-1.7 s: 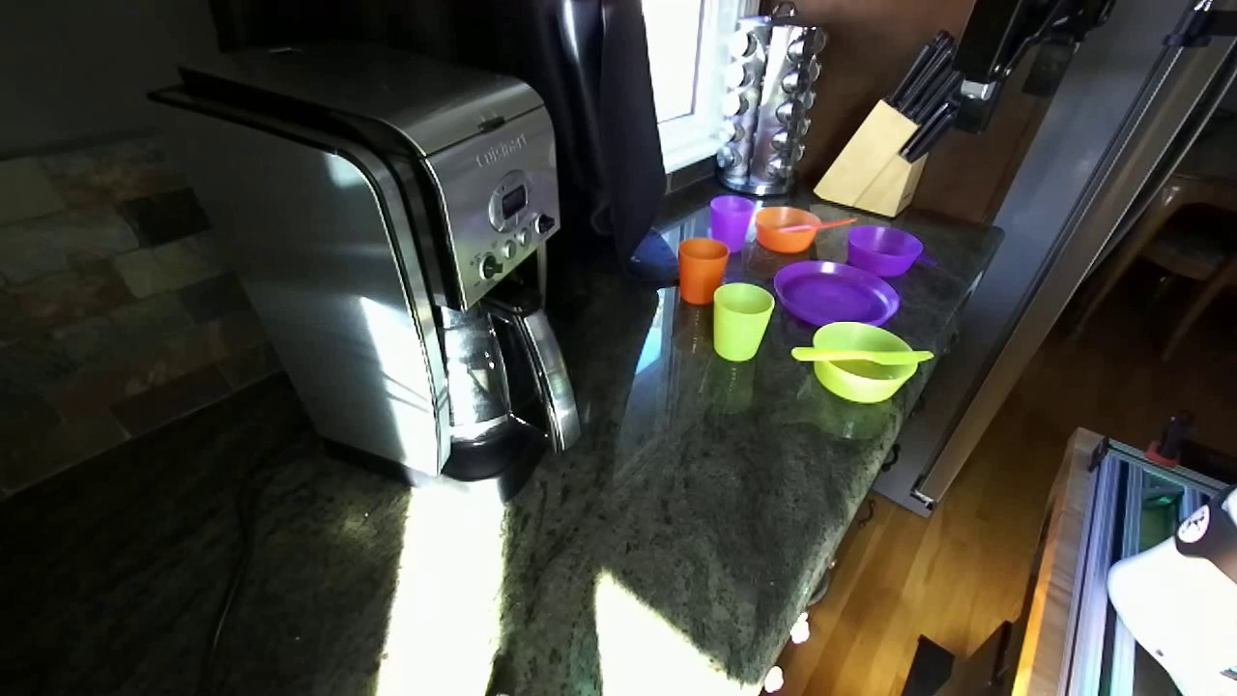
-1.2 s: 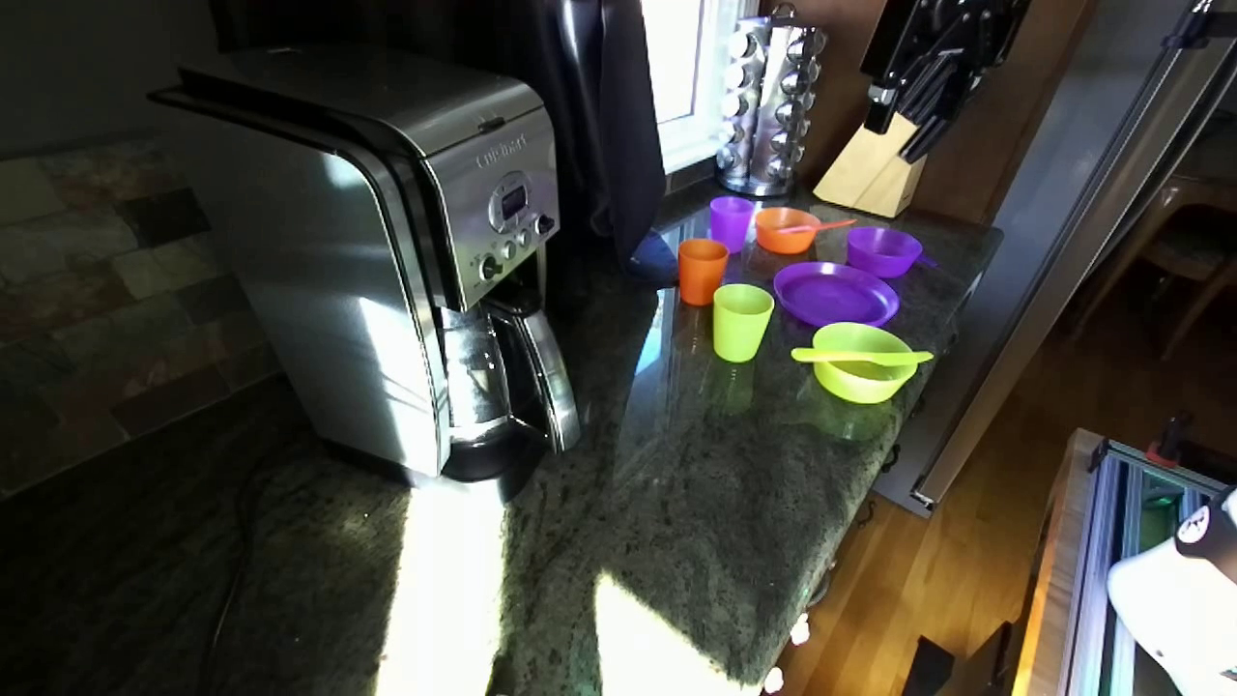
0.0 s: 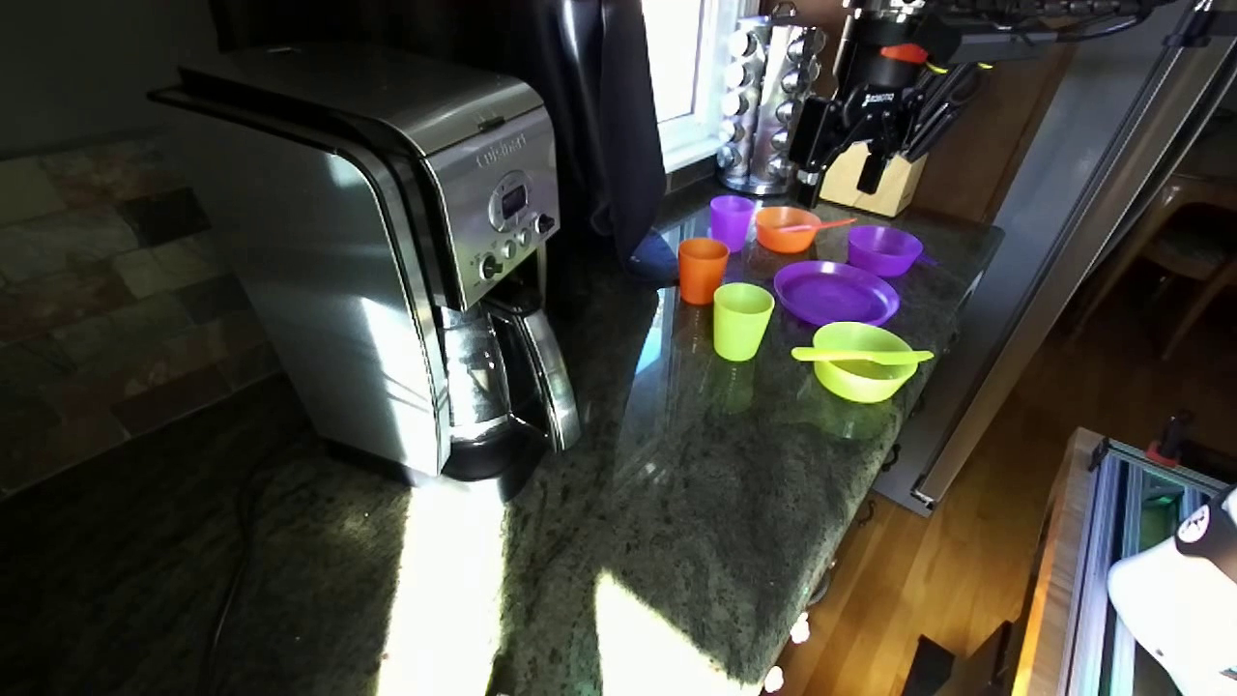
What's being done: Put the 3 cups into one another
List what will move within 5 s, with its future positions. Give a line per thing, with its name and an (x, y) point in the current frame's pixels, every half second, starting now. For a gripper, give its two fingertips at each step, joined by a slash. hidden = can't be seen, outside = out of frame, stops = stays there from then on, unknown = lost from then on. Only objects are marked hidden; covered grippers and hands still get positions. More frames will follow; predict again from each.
green plastic cup: (740, 321) (740, 321) (740, 321) (740, 321) (743, 321) (732, 301) (718, 224) (712, 193) (710, 209) (709, 222) (706, 248)
gripper: (864, 191)/(809, 205) (820, 233)/(771, 248) (803, 268)/(757, 284) (793, 288)/(756, 302) (774, 302)/(764, 306) (756, 290)/(754, 291) (747, 205)/(745, 205) (746, 169)/(743, 168) (739, 191)/(737, 191) (738, 208)/(735, 208) (746, 214)/(724, 214)

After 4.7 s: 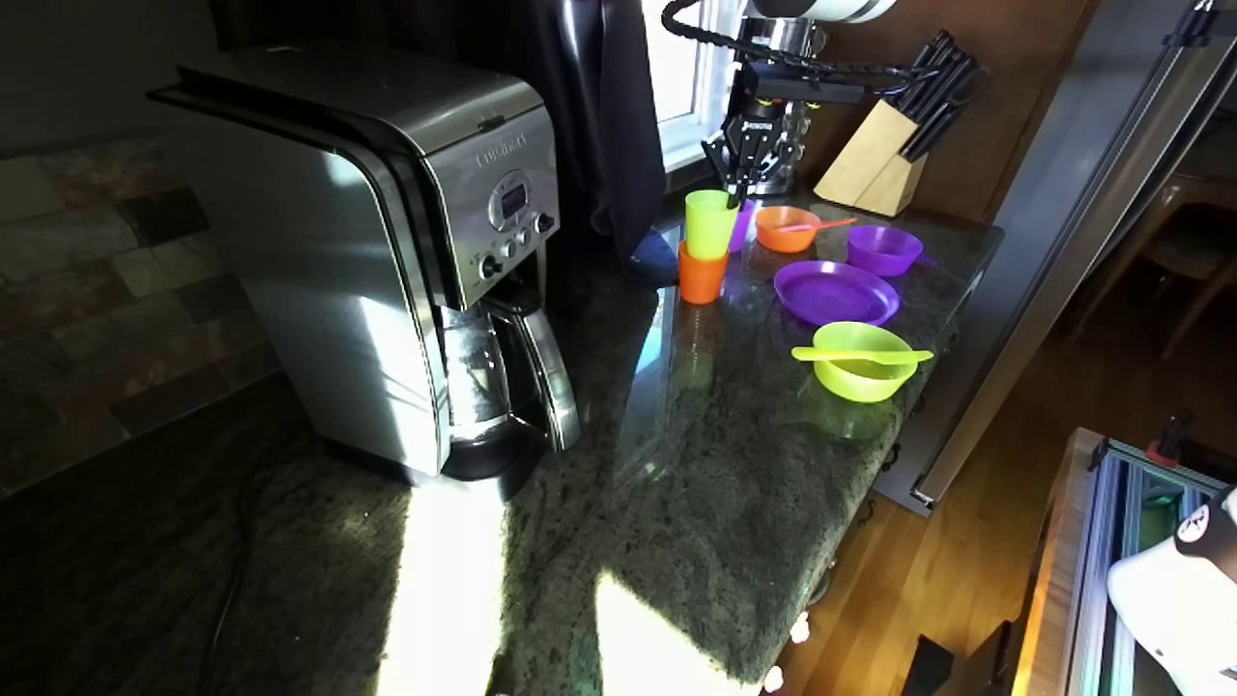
green plastic cup: (709, 226) (704, 259) (703, 261) (703, 261) (707, 263) (713, 263) (715, 256) (731, 195) (746, 148) stops
orange plastic cup: (702, 271) (702, 271) (702, 271) (702, 271) (705, 273) (712, 273) (715, 266) (730, 206) (744, 160) stops
gripper: (738, 210)/(735, 211) (750, 213)/(718, 214) (763, 219)/(710, 222) (770, 236)/(717, 240) (763, 253)/(724, 256) (745, 259)/(736, 260) (741, 253)/(737, 253) (755, 195)/(751, 195) (775, 146)/(771, 145) stops

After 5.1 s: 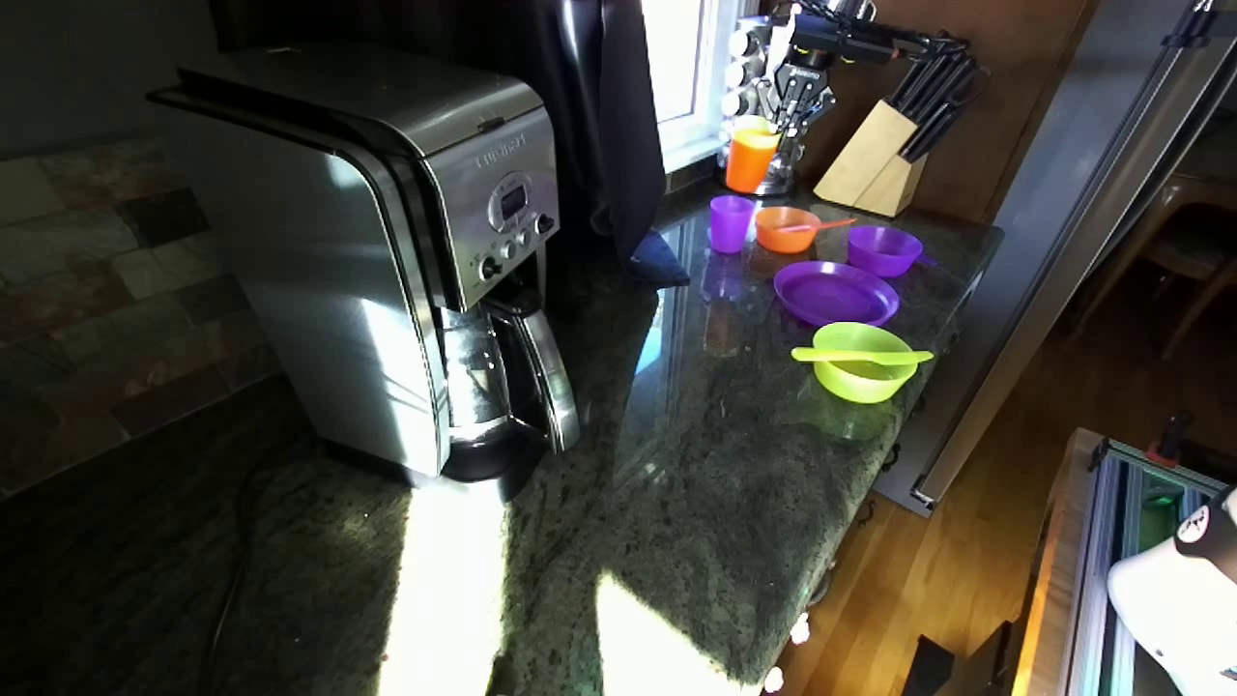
green plastic cup: (752, 149) (745, 159) (739, 169) (734, 183) (730, 202) (719, 219) (711, 235) (720, 239) (730, 244) stops
orange plastic cup: (750, 160) (743, 170) (737, 179) (732, 192) (728, 212) (718, 230) (710, 246) (719, 251) (728, 256) stops
purple plastic cup: (731, 222) (731, 222) (731, 222) (729, 224) (725, 231) (716, 243) (710, 254) (718, 259) (727, 264) stops
gripper: (778, 150)/(774, 149) (772, 156)/(768, 155) (765, 162)/(761, 162) (761, 180)/(757, 180) (758, 196)/(754, 196) (746, 217)/(742, 217) (735, 226)/(731, 227) (747, 231)/(743, 232) (773, 216)/(741, 220) (799, 177)/(750, 180) (837, 144)/(797, 150)

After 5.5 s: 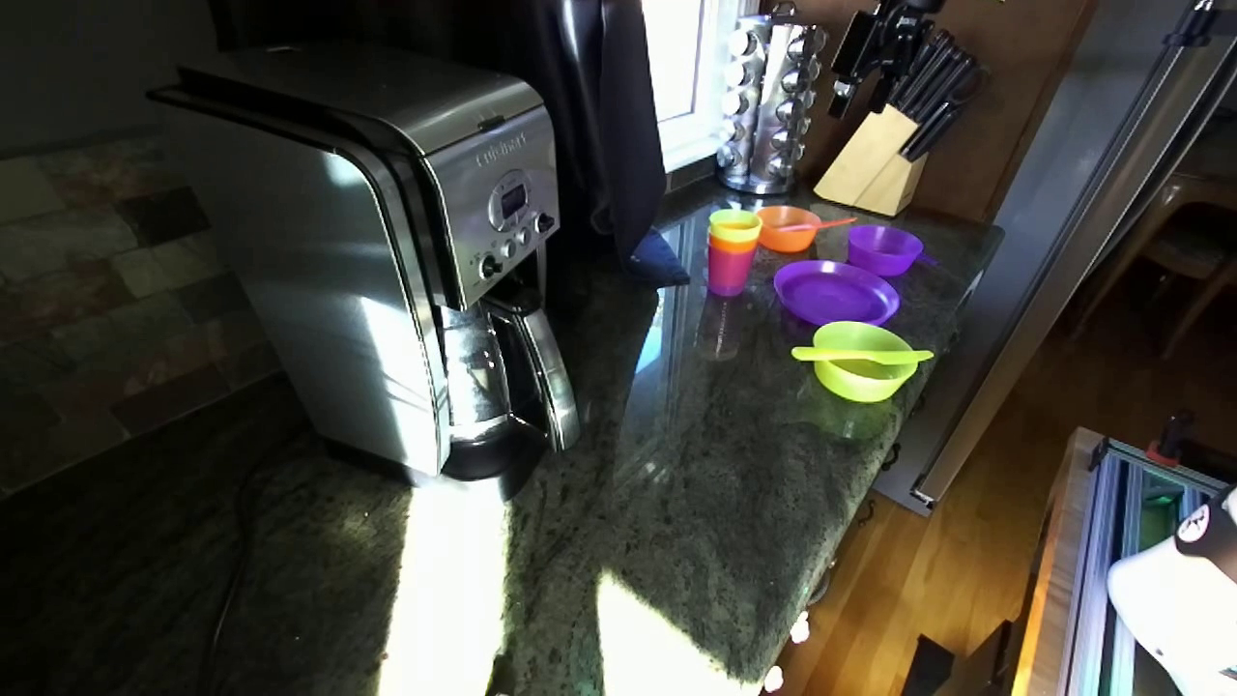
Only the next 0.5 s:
gripper: (872, 113)/(838, 119) (894, 95)/(859, 104)

